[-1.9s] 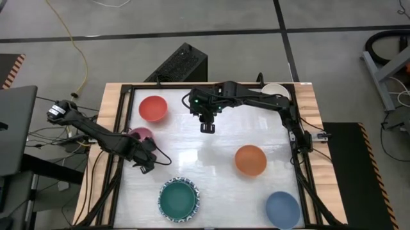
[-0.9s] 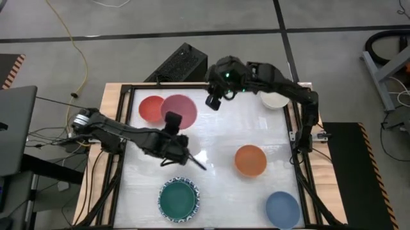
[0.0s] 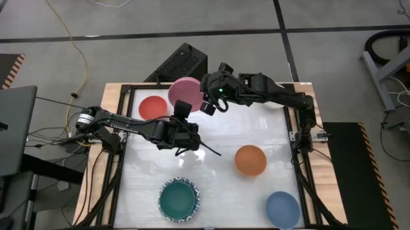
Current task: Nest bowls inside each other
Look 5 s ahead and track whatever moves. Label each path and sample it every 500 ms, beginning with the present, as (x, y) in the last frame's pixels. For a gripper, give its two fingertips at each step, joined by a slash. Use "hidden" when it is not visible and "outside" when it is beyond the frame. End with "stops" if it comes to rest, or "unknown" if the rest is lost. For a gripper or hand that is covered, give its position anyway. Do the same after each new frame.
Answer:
pink bowl: (187, 95) (190, 98) (195, 103) (202, 99) (208, 106) (224, 101) (237, 103) (236, 131) (216, 157) (190, 182) (184, 189)
robot's left gripper: (187, 106)/(187, 106) (189, 108)/(189, 108) (196, 113)/(195, 116) (193, 103)/(195, 115) (168, 87)/(175, 100) (139, 90)/(144, 101) (140, 95)/(145, 106) (142, 97)/(146, 109) stops
robot's right gripper: (201, 90)/(205, 81) (203, 86)/(203, 85) (205, 90)/(205, 90) (209, 85)/(209, 85) (213, 94)/(213, 94) (221, 102)/(221, 102) (250, 83)/(250, 83) (246, 122)/(247, 122) (214, 160)/(214, 160) (189, 173)/(189, 173) (178, 181)/(178, 180)

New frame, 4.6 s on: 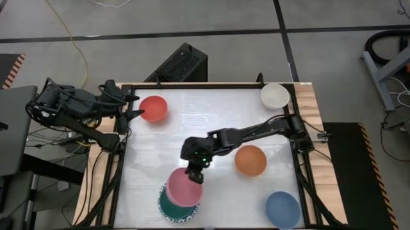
pink bowl: (184, 187) (184, 190) (183, 192) (181, 195) (178, 197) stops
red bowl: (153, 109) (153, 109) (153, 109) (153, 109) (153, 109) (153, 109) (153, 109) (153, 108) (153, 105) (152, 95) (157, 90)
robot's left gripper: (140, 98)/(145, 110) (139, 99)/(144, 110) (138, 98)/(143, 109) (138, 98)/(143, 109) (138, 99)/(143, 110) (146, 113)/(152, 123) (154, 112)/(158, 121) (159, 112)/(162, 120) (162, 118)/(162, 119) (157, 108)/(157, 108) (162, 102)/(162, 102)
robot's right gripper: (186, 174)/(186, 174) (179, 181)/(179, 181) (186, 176)/(186, 176) (186, 181)/(186, 179) (182, 184)/(183, 177) (197, 161)/(196, 153) (220, 134)/(220, 126) (223, 133)/(223, 125) (225, 133)/(225, 125) (224, 104)/(227, 97) (204, 86)/(208, 78)

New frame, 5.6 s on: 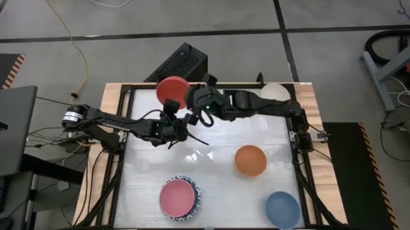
red bowl: (174, 93) (174, 93) (177, 94) (182, 96) (188, 101) (194, 105) (185, 130) (174, 167) (175, 189) (177, 195) (178, 196)
robot's left gripper: (174, 101)/(174, 101) (176, 100)/(176, 100) (179, 102)/(179, 102) (182, 102)/(182, 102) (190, 109)/(190, 111) (186, 112)/(189, 122) (149, 99)/(152, 110) (136, 98)/(138, 107) (136, 100)/(139, 108) stops
robot's right gripper: (185, 95)/(189, 87) (186, 89)/(190, 82) (189, 86)/(193, 79) (195, 85)/(195, 84) (197, 90)/(197, 90) (201, 92)/(201, 92) (193, 113)/(193, 113) (176, 148)/(176, 148) (174, 172)/(174, 172) (179, 178)/(179, 177) (179, 180)/(180, 177)

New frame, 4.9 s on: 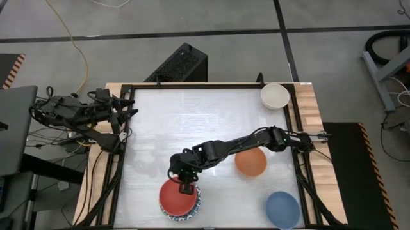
white bowl: (275, 96) (275, 96) (275, 96) (275, 96) (275, 96) (275, 96) (275, 96) hidden hidden (218, 101) (180, 134)
robot's left gripper: (136, 102)/(139, 110) (138, 104)/(140, 112) (140, 108)/(142, 116) (142, 109)/(145, 116) (156, 116)/(160, 125) (158, 117)/(161, 126) (157, 114)/(160, 123) (156, 113)/(160, 122) (158, 115)/(161, 124) (156, 115)/(158, 124) (144, 106)/(145, 113)
robot's right gripper: (179, 179)/(179, 176) (177, 178)/(178, 171) (202, 140)/(203, 132) (245, 103)/(250, 98) (266, 109)/(272, 105) (261, 103)/(266, 100) (262, 104)/(267, 101) (261, 105)/(261, 105) (247, 111)/(247, 111) (213, 114)/(213, 114) (189, 147)/(189, 147)

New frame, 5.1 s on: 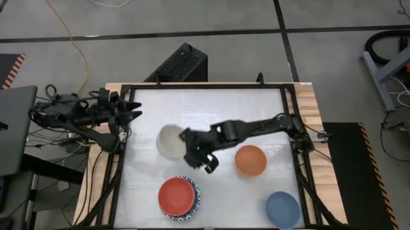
white bowl: (173, 142) (172, 179) (176, 192) (177, 191) (178, 191) (177, 190) (177, 194) stops
robot's right gripper: (186, 156)/(186, 156) (190, 187)/(189, 187) (194, 197)/(194, 197) (194, 194)/(194, 194) (197, 195)/(197, 194) (196, 191)/(193, 191) (195, 197)/(188, 193) (201, 191)/(196, 184) (236, 173)/(239, 165) (240, 179)/(244, 173) (239, 178)/(242, 173)

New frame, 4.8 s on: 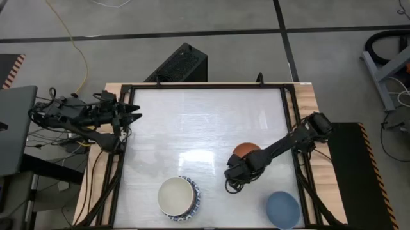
orange bowl: (247, 158) (249, 161) (216, 151) (189, 169) (182, 177) (177, 181) (178, 182) (177, 186) (177, 190) (176, 193) (175, 196)
robot's right gripper: (240, 178)/(244, 171) (240, 175)/(240, 174) (215, 171)/(215, 170) (199, 186)/(199, 186) (192, 196)/(192, 196) (192, 194)/(192, 194) (195, 192)/(195, 192) (195, 193)/(194, 193) (194, 198)/(194, 198) (195, 200)/(193, 199) (193, 200)/(187, 198)

